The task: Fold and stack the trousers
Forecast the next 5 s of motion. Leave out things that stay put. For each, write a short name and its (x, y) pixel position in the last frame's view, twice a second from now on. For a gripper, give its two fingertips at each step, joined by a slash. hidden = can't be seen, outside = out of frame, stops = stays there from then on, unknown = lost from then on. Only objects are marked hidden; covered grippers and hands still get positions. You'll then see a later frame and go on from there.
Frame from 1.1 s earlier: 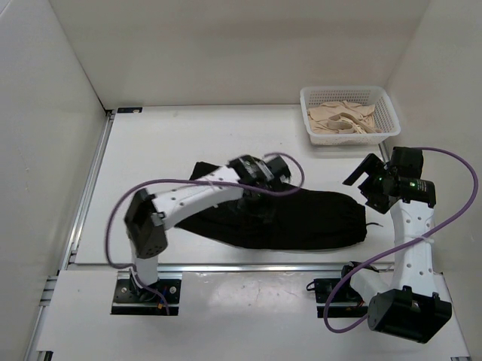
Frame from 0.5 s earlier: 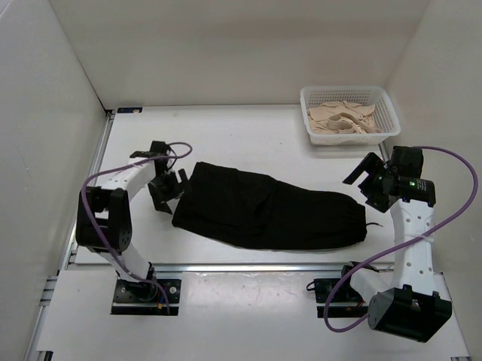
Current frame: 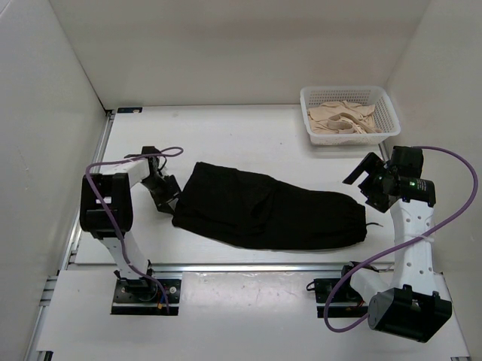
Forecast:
black trousers: (267, 210) (254, 205) (191, 190) (210, 195) (214, 198) (215, 199) (215, 198) (221, 201) stops
robot's left gripper: (176, 213)/(186, 206) (171, 182)/(171, 182) (175, 134)/(176, 134) (225, 176)/(226, 177) (203, 184)/(218, 184) (154, 201)/(177, 190) (178, 220)/(178, 220) (164, 195)/(181, 184) (185, 176)/(185, 176) (176, 154)/(185, 151) (131, 149)/(156, 140)
robot's right gripper: (345, 181)/(366, 200) (345, 181)/(366, 199) (345, 181)/(366, 199) (344, 182)/(365, 201) (325, 185)/(347, 200) (247, 215)/(266, 219) (252, 217)/(252, 217) (266, 201)/(285, 199) (243, 188)/(243, 188) (255, 166)/(281, 166) (333, 156)/(364, 166)

